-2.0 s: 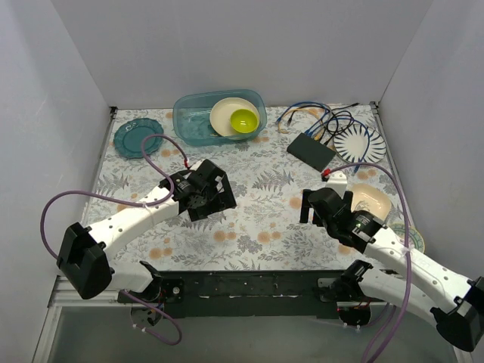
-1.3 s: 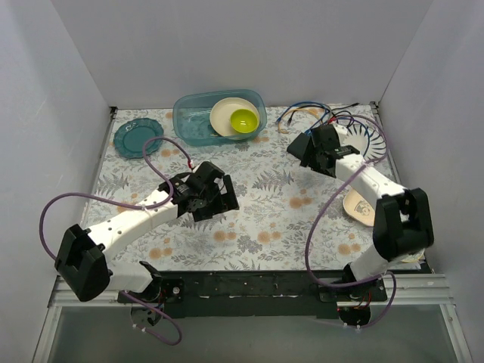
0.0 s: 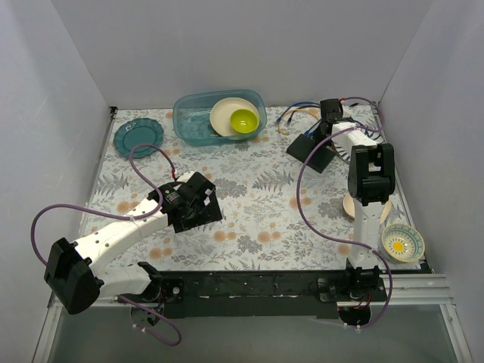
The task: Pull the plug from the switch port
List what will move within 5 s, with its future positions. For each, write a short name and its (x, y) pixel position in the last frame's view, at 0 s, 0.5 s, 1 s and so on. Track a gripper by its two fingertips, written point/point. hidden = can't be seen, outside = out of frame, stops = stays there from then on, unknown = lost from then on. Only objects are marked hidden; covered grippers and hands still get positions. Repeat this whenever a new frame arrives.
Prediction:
black network switch: (311, 154) (285, 185) (258, 206) (258, 206) (246, 203) (233, 200) (232, 200) (232, 200) (234, 200) (238, 205) (241, 213)
coiled black cable: (340, 126) (316, 149) (295, 177) (298, 178) (289, 180) (279, 182) (278, 182) (278, 182) (279, 184) (285, 203) (290, 227)
black ethernet cable: (314, 119) (292, 140) (271, 156) (275, 157) (272, 158) (269, 160) (268, 160) (268, 160) (269, 160) (279, 173) (291, 191)
yellow ethernet cable: (303, 122) (281, 143) (268, 153) (270, 154) (267, 155) (263, 157) (262, 157) (262, 157) (263, 158) (274, 171) (288, 189)
gray ethernet cable: (327, 117) (299, 132) (274, 144) (275, 144) (270, 146) (265, 147) (265, 147) (265, 147) (268, 149) (288, 166) (310, 188)
blue ethernet cable: (307, 113) (291, 129) (270, 147) (270, 147) (268, 147) (265, 147) (265, 147) (265, 147) (267, 149) (286, 166) (307, 188)
blue ethernet cable: (348, 135) (322, 147) (301, 164) (301, 164) (295, 168) (288, 173) (287, 175) (287, 175) (290, 177) (299, 200) (308, 230)
robot's left gripper: (189, 227)/(217, 218) (196, 224)/(223, 216) (196, 231)/(223, 222) (204, 247)/(229, 239) (206, 249)/(229, 240) (212, 249)/(231, 242) (201, 242)/(220, 234) (199, 238)/(219, 228) (197, 240)/(216, 231) (204, 242)/(224, 233) (210, 243)/(229, 235)
robot's right gripper: (318, 142)/(319, 143) (292, 171)/(294, 172) (269, 195)/(272, 196) (295, 212)/(295, 212) (288, 197)/(288, 197) (258, 225)/(258, 225) (246, 204)/(246, 204) (255, 158)/(257, 158) (253, 153)/(254, 153) (275, 177)/(275, 177) (283, 205)/(283, 205)

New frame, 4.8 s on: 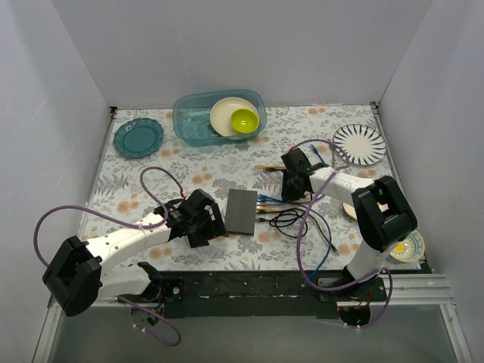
black network switch: (241, 212) (241, 214) (241, 215) (239, 202) (235, 193) (234, 191) (233, 187) stops
coiled black cable: (290, 224) (288, 231) (286, 238) (258, 246) (233, 239) (225, 237) (211, 230) (205, 226) stops
black ethernet cable: (290, 188) (292, 195) (294, 203) (281, 229) (265, 235) (261, 237) (251, 235) (247, 234) stops
yellow ethernet cable: (287, 186) (289, 192) (290, 199) (283, 225) (271, 230) (267, 231) (259, 231) stops
gray ethernet cable: (309, 185) (311, 192) (314, 201) (296, 237) (281, 255) (277, 261) (259, 264) (252, 265) stops
blue ethernet cable: (306, 184) (308, 194) (310, 205) (303, 238) (284, 256) (278, 261) (257, 261) (248, 262) stops
blue ethernet cable: (309, 226) (308, 236) (308, 245) (263, 264) (240, 260) (234, 259) (218, 255) (211, 253) stops
robot's left gripper: (208, 242)/(227, 234) (232, 245)/(240, 244) (255, 265)/(257, 265) (231, 234)/(232, 233) (201, 207)/(204, 205) (200, 209)/(203, 207) (209, 200)/(213, 197) (186, 178)/(203, 159) (199, 184)/(213, 165) (199, 183)/(213, 168) (193, 204)/(205, 191)
robot's right gripper: (284, 198)/(284, 199) (284, 206)/(284, 206) (285, 212)/(285, 212) (273, 226)/(274, 226) (256, 230)/(257, 230) (268, 232)/(268, 232) (236, 234)/(236, 234) (254, 186)/(268, 183) (252, 180)/(262, 181) (250, 188)/(257, 189) (245, 163)/(249, 164)

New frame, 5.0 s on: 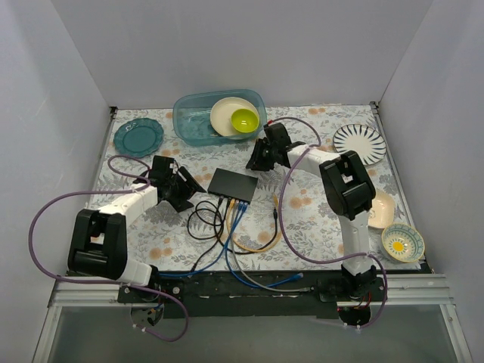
coiled black cable: (205, 226) (204, 229) (203, 229) (203, 229) (203, 229) (203, 229) (204, 229) (205, 230) (206, 231) (208, 236) (203, 228)
black ethernet cable: (247, 234) (245, 236) (245, 236) (245, 236) (245, 236) (245, 236) (245, 236) (245, 236) (246, 237) (246, 240) (231, 234)
robot's left gripper: (193, 204)/(205, 191) (203, 203)/(213, 191) (191, 181)/(202, 168) (207, 192)/(215, 181) (210, 201)/(216, 193) (216, 204)/(219, 198) (220, 202)/(222, 199) (220, 202)/(222, 200) (221, 203)/(222, 201) (218, 212)/(220, 210) (185, 201)/(192, 192)
robot's right gripper: (246, 166)/(250, 167) (254, 179)/(258, 180) (233, 161)/(234, 161) (233, 189)/(233, 190) (234, 191)/(234, 191) (233, 190)/(233, 190) (233, 190)/(233, 190) (234, 191)/(234, 191) (230, 193)/(230, 193) stops

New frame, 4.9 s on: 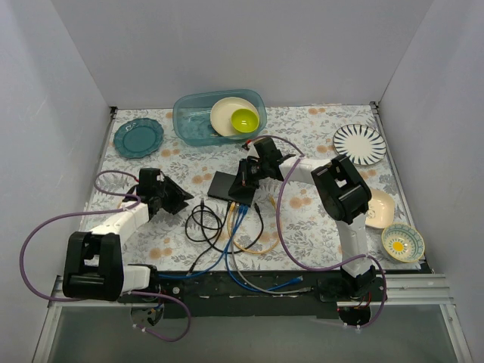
coiled black cable: (203, 228) (203, 228) (203, 228) (203, 228) (203, 228) (203, 229) (193, 233) (181, 235) stops
robot's left gripper: (188, 203)/(193, 196) (213, 181)/(218, 176) (227, 201)/(231, 197) (227, 206)/(232, 201) (227, 204)/(230, 201) (228, 204)/(230, 202) (222, 214)/(223, 212) (188, 197)/(197, 187) (226, 210)/(233, 203) (231, 206)/(235, 201) (233, 204)/(236, 201)
robot's right gripper: (230, 192)/(230, 192) (237, 189)/(237, 189) (241, 186)/(241, 186) stops

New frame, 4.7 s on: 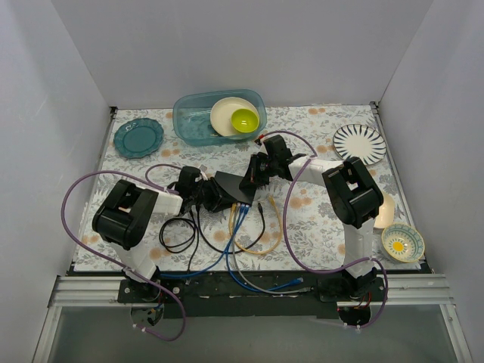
yellow ethernet cable: (255, 232) (256, 232) (256, 232) (256, 235) (253, 237) (239, 230) (231, 226) stops
robot's left gripper: (233, 204)/(236, 200) (233, 205)/(237, 200) (233, 206)/(235, 204) (234, 206)/(236, 204) (216, 216)/(218, 214) (189, 207)/(198, 196) (233, 208)/(240, 203) (237, 210)/(242, 205) (236, 205)/(240, 201) stops

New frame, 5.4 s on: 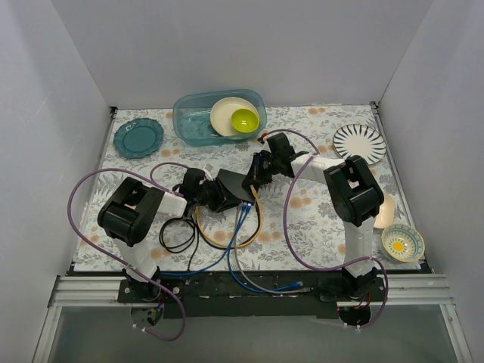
robot's left gripper: (237, 204)/(240, 201) (238, 204)/(239, 203) (233, 208)/(238, 203) (238, 206)/(243, 201) (238, 206)/(241, 202) (239, 205)/(241, 202) (238, 206)/(240, 204) (218, 220)/(220, 218) (201, 213)/(208, 205) (237, 213)/(244, 208) (244, 207)/(249, 202)

